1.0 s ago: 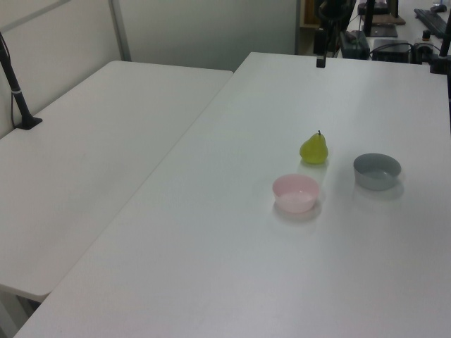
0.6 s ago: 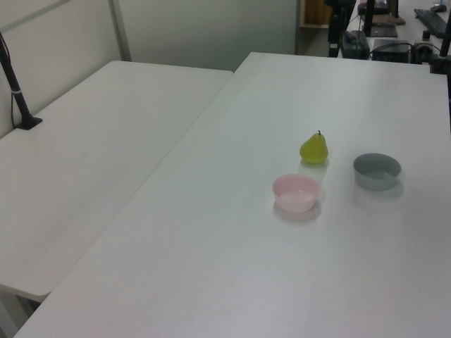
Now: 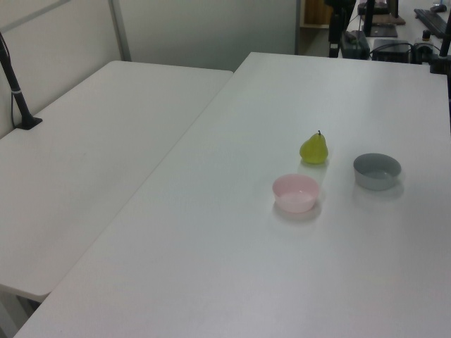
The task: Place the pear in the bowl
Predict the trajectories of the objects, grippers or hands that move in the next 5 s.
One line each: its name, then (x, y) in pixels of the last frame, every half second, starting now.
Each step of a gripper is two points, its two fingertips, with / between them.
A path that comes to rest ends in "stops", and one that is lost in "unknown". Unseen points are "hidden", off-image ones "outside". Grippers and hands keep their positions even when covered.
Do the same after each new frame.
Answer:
green pear: (314, 149) (314, 149) (314, 149) (314, 149) (314, 149) (313, 146) (312, 130) (314, 110) (299, 133) (296, 167) (296, 185)
gripper: (337, 46)/(333, 58) (329, 67)/(325, 79) (322, 98)/(319, 112) (318, 127)/(318, 143) (317, 135)/(319, 152) (317, 144)/(319, 157) (317, 118)/(318, 131) (318, 108)/(318, 122) (300, 129)/(299, 145) (301, 169)/(300, 187) (302, 177)/(301, 197)

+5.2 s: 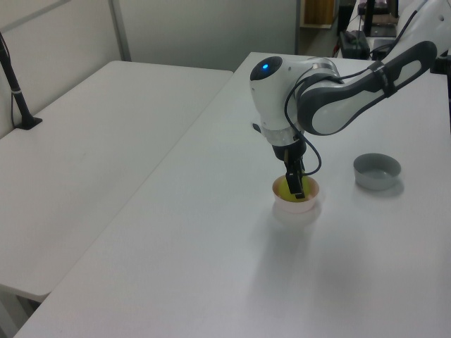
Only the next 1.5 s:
gripper: (301, 173)/(300, 197) (301, 150)/(299, 174) (315, 87)/(308, 105) (327, 63)/(321, 77)

